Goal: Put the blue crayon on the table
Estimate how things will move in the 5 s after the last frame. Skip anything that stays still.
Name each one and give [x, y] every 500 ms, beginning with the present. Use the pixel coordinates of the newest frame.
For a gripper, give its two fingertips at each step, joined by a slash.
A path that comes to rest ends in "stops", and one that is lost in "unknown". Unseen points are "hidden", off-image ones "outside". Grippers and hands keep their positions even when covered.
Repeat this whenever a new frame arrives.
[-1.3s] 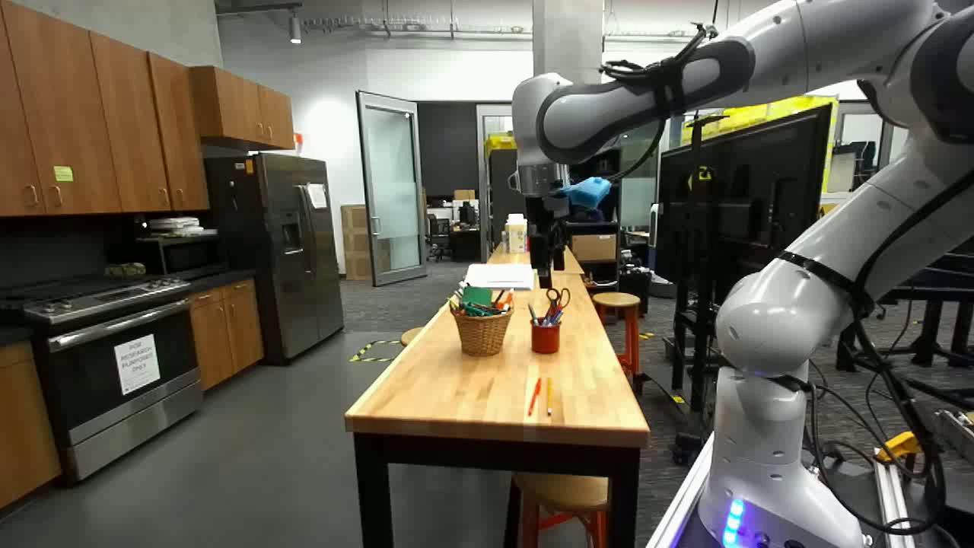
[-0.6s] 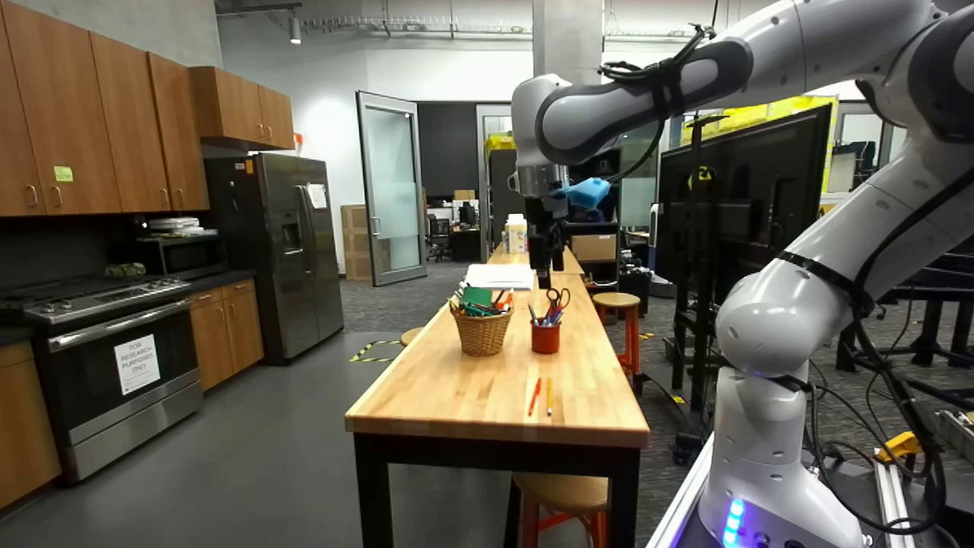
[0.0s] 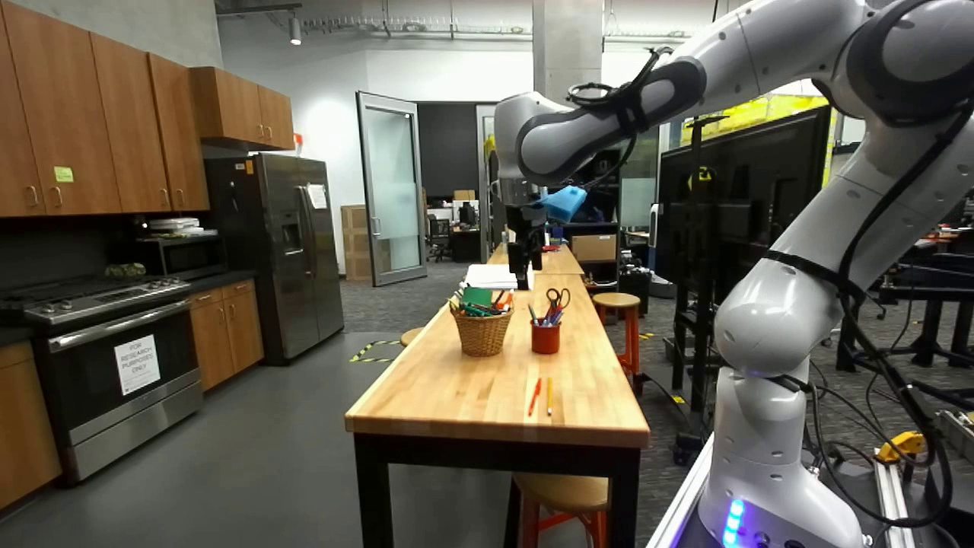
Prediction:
blue crayon: [492, 309] [492, 309] [492, 309] [492, 309] [492, 309] [492, 309] [492, 309] [492, 309] [492, 303] [496, 291] [502, 280]
gripper: [536, 272]/[524, 290] [525, 278]/[508, 295] [519, 277]/[505, 297] [519, 283]/[505, 303] [518, 281]/[503, 300] [509, 278]/[495, 296] [508, 285]/[495, 301] [504, 293]/[500, 299] [500, 290]/[499, 292] [507, 276]/[505, 278] [515, 262]/[513, 264]

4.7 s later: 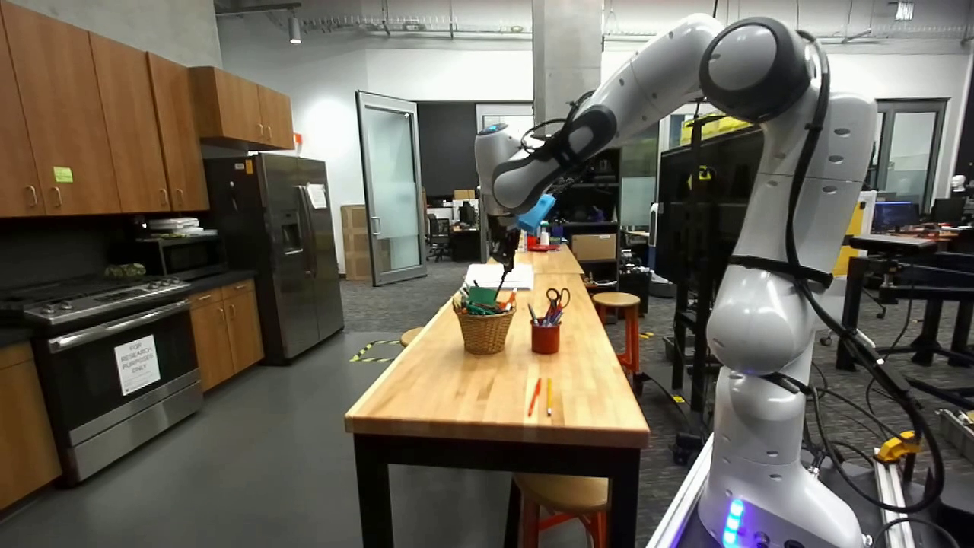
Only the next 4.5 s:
blue crayon: [499, 285] [503, 278] [489, 298] [482, 318] [477, 339] [474, 359] [479, 374] [485, 384] stops
gripper: [510, 269]/[509, 271] [516, 260]/[514, 262] [503, 281]/[501, 284] [500, 308]/[499, 311] [494, 325]/[493, 328] [491, 344]/[491, 347] [494, 351]/[494, 355] [503, 343]/[504, 358] [515, 324]/[512, 344] [527, 307]/[517, 325]

